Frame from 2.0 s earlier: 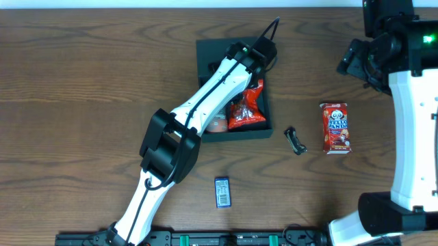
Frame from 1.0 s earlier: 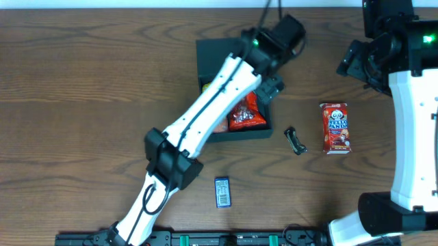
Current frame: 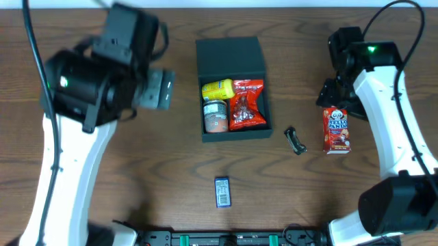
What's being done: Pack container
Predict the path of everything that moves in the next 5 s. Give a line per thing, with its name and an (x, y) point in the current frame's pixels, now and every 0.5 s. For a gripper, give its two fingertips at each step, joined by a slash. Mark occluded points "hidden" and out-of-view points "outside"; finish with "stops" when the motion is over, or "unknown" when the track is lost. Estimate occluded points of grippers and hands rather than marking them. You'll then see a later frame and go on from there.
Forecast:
red Hello Panda box: (336, 128) (336, 128) (336, 128) (336, 128) (334, 128) (332, 128) (332, 126) (333, 119) (314, 103) (267, 97) (257, 103)
robot's left gripper: (110, 80)/(156, 90) (98, 132)/(142, 131) (116, 132)/(157, 132) (119, 131)/(160, 132) (119, 131)/(160, 132) (119, 131)/(160, 132) (119, 131)/(160, 132) (119, 131)/(160, 132) stops
robot's right gripper: (332, 105)/(369, 119) (331, 107)/(366, 118) (323, 108)/(356, 118) (315, 121)/(345, 130) (315, 121)/(343, 129) (320, 123)/(338, 128) (323, 124)/(333, 126) (324, 120)/(333, 122) (309, 96)/(317, 99) (257, 94)/(265, 95) (249, 103)/(256, 103)

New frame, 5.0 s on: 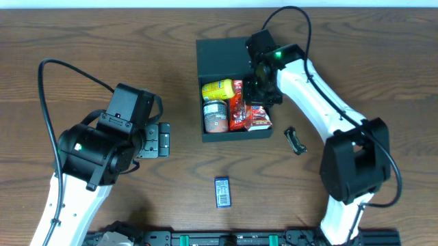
robot's right gripper: (249, 103)/(256, 103) (244, 100)/(251, 101) (247, 103)/(253, 103) (237, 104)/(268, 104) (228, 91)/(260, 89) (241, 113)/(250, 115) (243, 118)/(244, 111) (242, 116)/(247, 115) (241, 115)/(249, 118) (243, 110)/(251, 113) (243, 78)/(250, 77)

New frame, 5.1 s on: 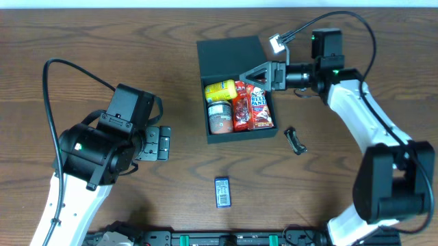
robot's left gripper: (120, 135)/(160, 139) (121, 133)/(161, 137) (123, 133)/(163, 137) (123, 133)/(163, 137) (123, 133)/(163, 138) (123, 132)/(163, 137) (169, 159)/(206, 169) (205, 167)/(239, 172) (212, 176)/(244, 175) (205, 184)/(236, 184) (207, 185)/(236, 184)
robot's right gripper: (241, 77)/(248, 78) (237, 81)/(244, 86) (236, 85)/(242, 92) (236, 84)/(243, 93) (246, 68)/(257, 69) (295, 115)/(331, 115) (312, 118)/(352, 122) (312, 121)/(352, 126) stops

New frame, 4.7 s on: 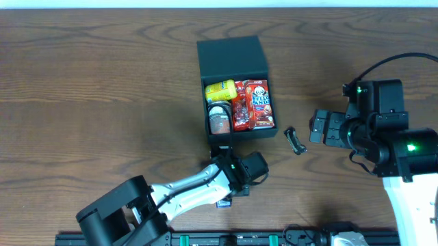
small blue pack: (222, 192) (222, 192) (222, 192) (222, 192) (221, 191) (223, 168) (227, 113) (235, 110) stops
robot's left gripper: (206, 185)/(237, 184) (211, 186)/(233, 185) (215, 186)/(229, 186) (216, 186)/(228, 186) (216, 186)/(227, 185) (224, 164)/(236, 166) (222, 105)/(235, 106) (232, 105)/(244, 106) (233, 103)/(245, 103) stops

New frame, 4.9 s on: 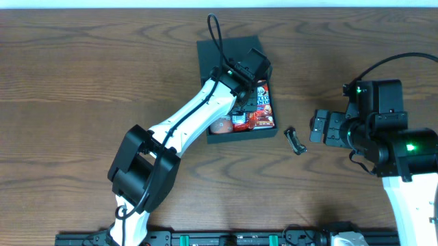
small blue pack: (238, 108) (236, 116) stops
robot's left gripper: (232, 103)/(246, 103) (228, 105)/(247, 105) (183, 86)/(222, 92) (131, 95)/(176, 97) (132, 99)/(175, 101) (128, 98)/(172, 100) stops
robot's right gripper: (313, 122)/(352, 128) (313, 122)/(353, 128) (318, 118)/(358, 128) (290, 132)/(324, 132) (282, 144)/(312, 138) (290, 139)/(320, 133) (289, 142)/(318, 137) (289, 142)/(318, 137) (289, 144)/(318, 139) (289, 146)/(316, 142) (296, 144)/(307, 142)

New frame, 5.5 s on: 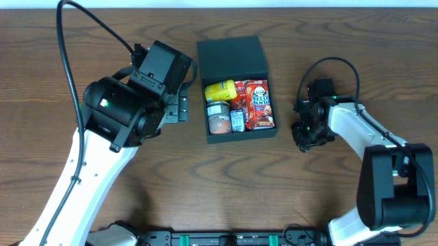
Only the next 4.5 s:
small black wrapped bar: (300, 138) (300, 138) (289, 109) (248, 102) (243, 107) (239, 103) stops
robot's left gripper: (128, 97)/(171, 99) (128, 97)/(171, 99) (127, 97)/(171, 100) (128, 100)/(171, 103) (130, 104)/(173, 108) (130, 104)/(173, 108) (130, 104)/(173, 108) (101, 91)/(144, 84) (147, 79)/(171, 66) (185, 72)/(202, 60)
robot's right gripper: (299, 143)/(304, 142) (301, 142)/(302, 142) (288, 113)/(288, 113) (247, 107)/(247, 107) (242, 112)/(242, 112) (234, 107)/(245, 108) (218, 106)/(246, 109) (247, 102)/(282, 100) (278, 106)/(319, 105) (281, 105)/(322, 103)

